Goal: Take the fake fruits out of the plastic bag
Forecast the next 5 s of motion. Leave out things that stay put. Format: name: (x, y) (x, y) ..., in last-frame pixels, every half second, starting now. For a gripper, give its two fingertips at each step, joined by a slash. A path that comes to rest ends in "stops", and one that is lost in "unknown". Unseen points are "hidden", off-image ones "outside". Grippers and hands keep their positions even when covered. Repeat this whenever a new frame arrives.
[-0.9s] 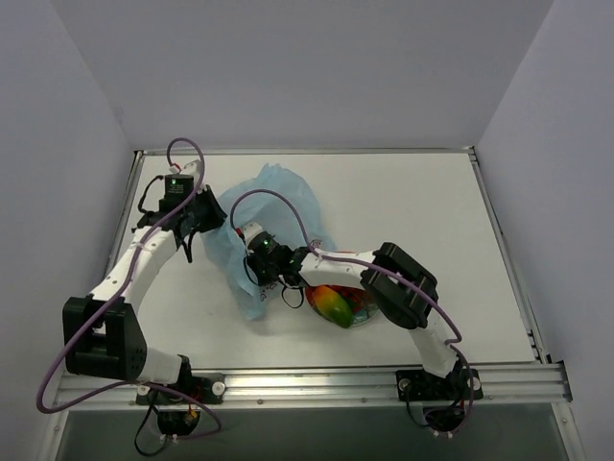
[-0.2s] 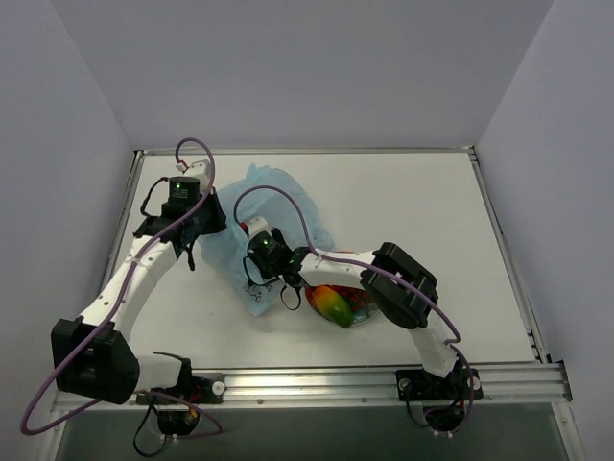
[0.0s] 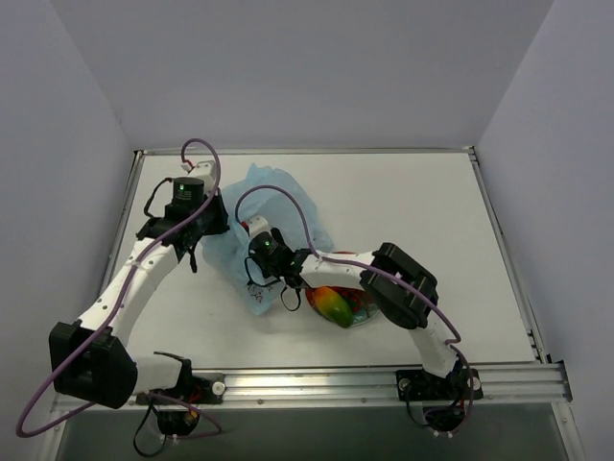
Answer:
light blue plastic bag: (264, 233) (265, 233) (266, 233) (267, 233) (268, 232) (269, 231) (269, 231) (266, 239) (256, 241) (245, 243) (241, 245)
robot's left gripper: (233, 217)/(233, 217) (234, 215)/(234, 215) (234, 215)/(234, 215) (238, 215)/(238, 215) (242, 217)/(242, 217) (245, 217)/(245, 217) (245, 217)/(245, 217) (231, 220)/(231, 220) (215, 223)/(215, 223) (200, 225)/(200, 225) (182, 229)/(207, 220)
robot's right gripper: (246, 269)/(269, 256) (250, 265)/(273, 253) (252, 263)/(276, 249) (254, 257)/(281, 244) (257, 254)/(285, 241) (262, 245)/(280, 236) (261, 245)/(278, 237) (256, 267)/(274, 257) (271, 266)/(291, 256) (299, 269)/(320, 262) (315, 266)/(337, 261)

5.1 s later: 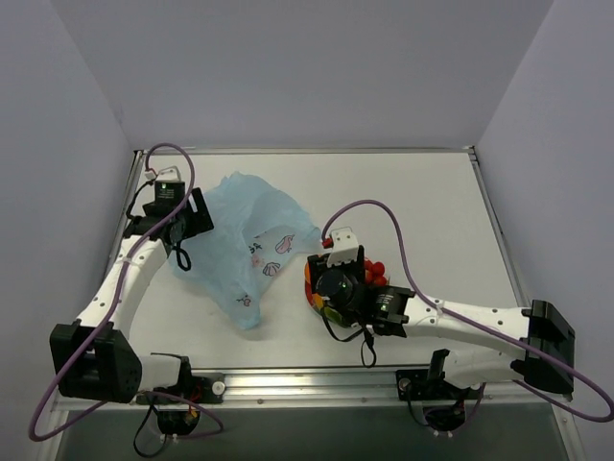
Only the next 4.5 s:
robot's left gripper: (181, 229)/(207, 219) (177, 226)/(205, 216) (178, 226)/(207, 216) (180, 226)/(209, 216) (181, 226)/(211, 215) (181, 226)/(212, 215) (180, 225)/(212, 214) (174, 219)/(207, 210) (170, 233)/(207, 233) (173, 240)/(210, 241)
robot's right gripper: (316, 267)/(338, 262) (322, 276)/(343, 272) (319, 282)/(340, 277) (321, 281)/(342, 276) (328, 279)/(349, 276) (330, 282)/(356, 279) (327, 283)/(360, 279) (329, 240)/(366, 238) (364, 228)/(403, 227) (379, 226)/(419, 228)

